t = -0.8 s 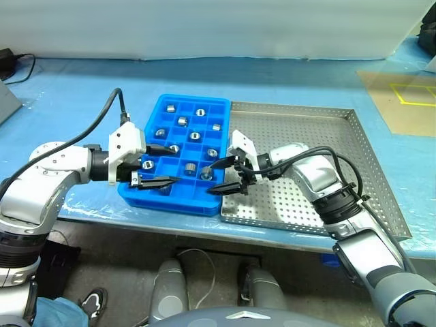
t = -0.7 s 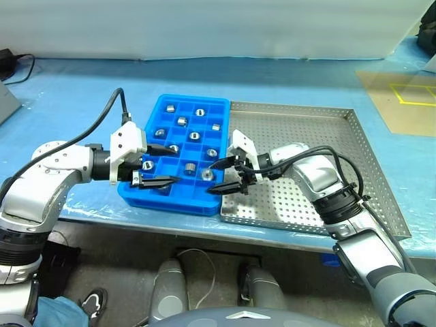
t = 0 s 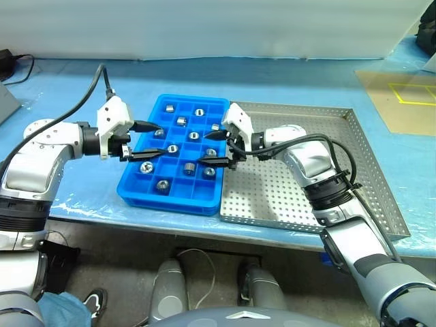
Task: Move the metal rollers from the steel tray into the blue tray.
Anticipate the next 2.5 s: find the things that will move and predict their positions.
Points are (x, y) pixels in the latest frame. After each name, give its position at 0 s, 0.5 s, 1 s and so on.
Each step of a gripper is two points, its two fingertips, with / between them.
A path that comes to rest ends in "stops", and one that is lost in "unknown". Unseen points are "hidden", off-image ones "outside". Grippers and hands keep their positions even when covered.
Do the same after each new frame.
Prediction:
left gripper: (161, 127)/(168, 151) (177, 127)/(186, 149) (188, 119)/(200, 135) (196, 119)/(206, 136) stops
right gripper: (204, 136)/(197, 161) (220, 113)/(208, 136) (253, 106)/(234, 119) (258, 108)/(238, 122) (255, 111)/(235, 125) (253, 112)/(234, 127)

